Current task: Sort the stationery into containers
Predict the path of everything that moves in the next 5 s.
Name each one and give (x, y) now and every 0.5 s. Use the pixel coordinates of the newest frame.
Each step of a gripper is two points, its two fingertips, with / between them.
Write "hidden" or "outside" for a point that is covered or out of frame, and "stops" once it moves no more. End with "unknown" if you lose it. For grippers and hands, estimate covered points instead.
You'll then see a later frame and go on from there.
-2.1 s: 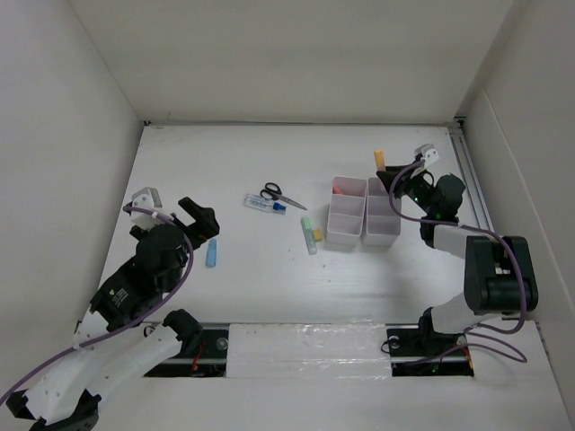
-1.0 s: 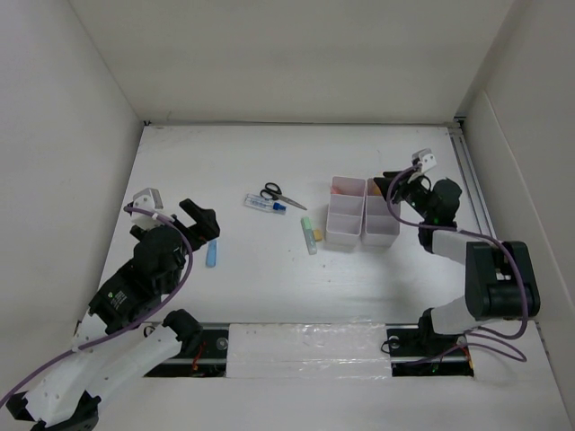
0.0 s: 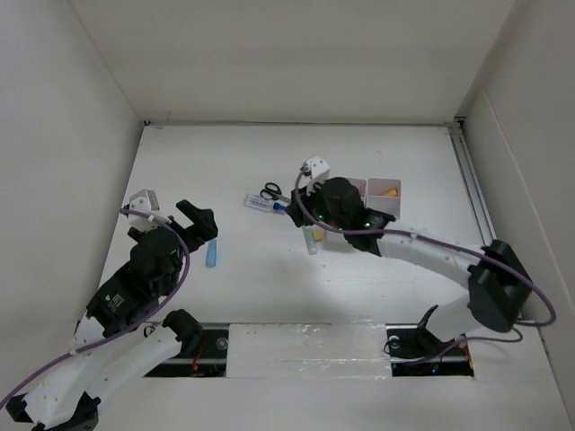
green highlighter: (309, 235) (309, 235) (309, 235) (309, 235) (306, 235) (331, 192) (364, 168) (376, 170) (377, 173) (378, 175) (380, 179)
robot's right gripper: (286, 207)/(299, 199) (290, 214)/(306, 209) (297, 218)/(315, 213) (300, 223)/(310, 220) (296, 224)/(303, 222) (298, 189)/(304, 185) (360, 154)/(366, 149) (366, 161)/(371, 156) (366, 161)/(371, 156) (368, 164)/(373, 159) (370, 168)/(375, 163)

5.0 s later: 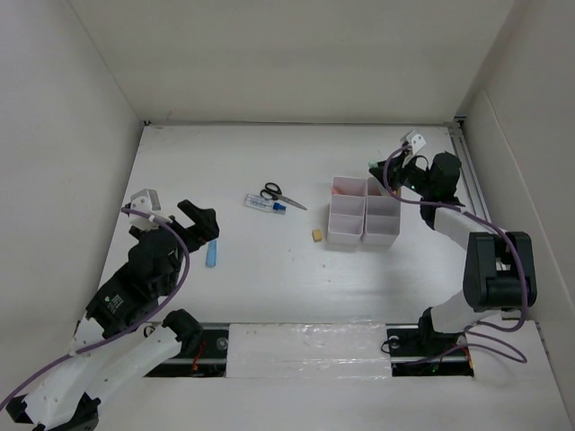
green highlighter: (380, 179) (381, 177) (379, 177) (378, 180) (376, 191) hidden (378, 191) (378, 191) (378, 191) hidden (378, 191)
robot's left gripper: (182, 222)/(213, 209) (181, 222)/(212, 209) (182, 222)/(213, 209) (182, 222)/(213, 209) (182, 222)/(213, 209) (183, 222)/(214, 209) (179, 225)/(210, 209) (177, 225)/(207, 209) (177, 225)/(208, 210) (221, 217)/(252, 206) (278, 239)/(305, 235)
robot's right gripper: (369, 168)/(374, 163) (371, 166)/(376, 162) (369, 167)/(375, 162) (368, 168)/(373, 164) (363, 175)/(379, 162) (337, 180)/(358, 159) (276, 216)/(298, 202) (283, 235)/(305, 227) (292, 233)/(317, 226) (333, 187)/(366, 187) (403, 185)/(437, 187)

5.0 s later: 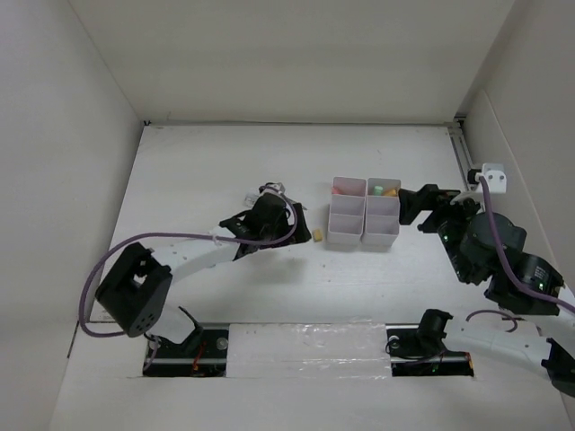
robot's left gripper: (281, 240)/(308, 236) (293, 232)/(320, 228) (297, 229)/(317, 227) (297, 232)/(317, 229) (298, 234)/(317, 232) (299, 233)/(317, 231) (301, 233)/(319, 231) (304, 232)/(317, 231) (305, 233)/(318, 231) (307, 236)/(314, 235) (307, 236)/(311, 236)
robot's right gripper: (401, 186)/(436, 188) (415, 192)/(449, 192) (411, 197)/(444, 194) (412, 199)/(445, 195) stops

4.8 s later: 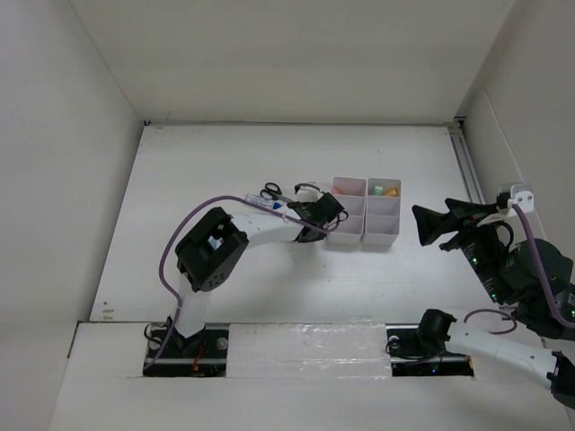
robot's left gripper: (307, 236)/(311, 235) (298, 237)/(302, 237) (301, 201)/(304, 200) (337, 188)/(341, 188) (350, 196)/(353, 196) (351, 201)/(354, 201) (348, 202)/(354, 202) (348, 201)/(368, 204) (314, 180)/(340, 179) (275, 187)/(301, 181) (246, 192)/(271, 181)
robot's right gripper: (414, 202)/(445, 197) (413, 202)/(444, 196) (410, 200)/(441, 194) (409, 200)/(440, 194) (409, 200)/(440, 194) (409, 200)/(440, 194) (411, 200)/(442, 194) (411, 201)/(443, 194) (407, 200)/(438, 193) (395, 200)/(426, 191) (373, 202)/(403, 188)

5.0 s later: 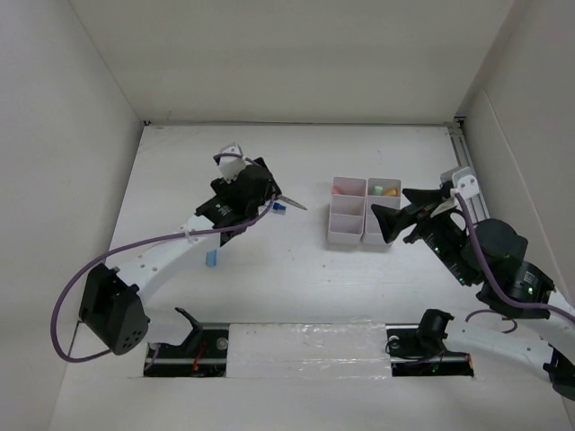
blue highlighter: (211, 252) (211, 252) (211, 252) (211, 252) (212, 252) (213, 251) (219, 247) (260, 219) (309, 189) (340, 182) (364, 187)
robot's left gripper: (242, 193)/(267, 181) (211, 228)/(236, 208) (199, 256)/(223, 235) (197, 264)/(218, 243) (202, 260)/(219, 244) (209, 250)/(211, 248) (217, 246)/(220, 244) (253, 213)/(257, 211) (307, 178)/(311, 178) (358, 174)/(361, 175) (377, 181)/(380, 183)
robot's right gripper: (371, 202)/(401, 188) (329, 214)/(356, 195) (332, 226)/(355, 205) (345, 230)/(366, 207) (345, 230)/(366, 207) (351, 229)/(373, 206) (359, 227)/(381, 205) (372, 216)/(398, 200) (404, 203)/(433, 194) (421, 200)/(452, 195) (423, 201)/(454, 196)

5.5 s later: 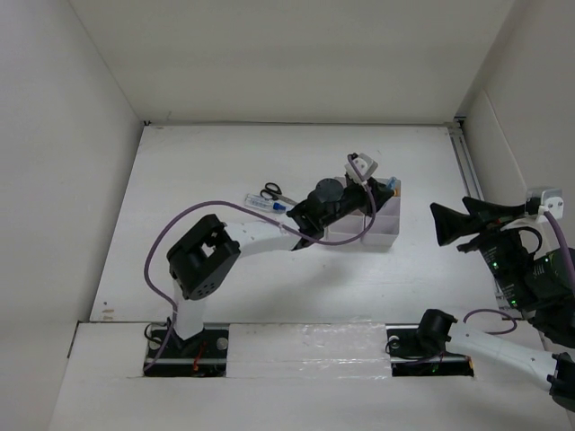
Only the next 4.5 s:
robot's left gripper: (388, 188)/(391, 190) (398, 188)/(401, 191) (398, 193)/(400, 195) (394, 193)/(397, 195) (391, 194)/(396, 198) (388, 200)/(399, 208) (356, 152)/(390, 163) (266, 153)/(299, 146) (229, 165)/(260, 154) (240, 178)/(263, 195)
robot's right gripper: (432, 199)/(462, 195) (427, 203)/(457, 197) (422, 205)/(451, 197) (420, 206)/(448, 198) (420, 206)/(448, 198) (419, 207)/(447, 198) (417, 207)/(446, 197) (404, 209)/(438, 197) (373, 215)/(406, 198) (359, 230)/(386, 205)

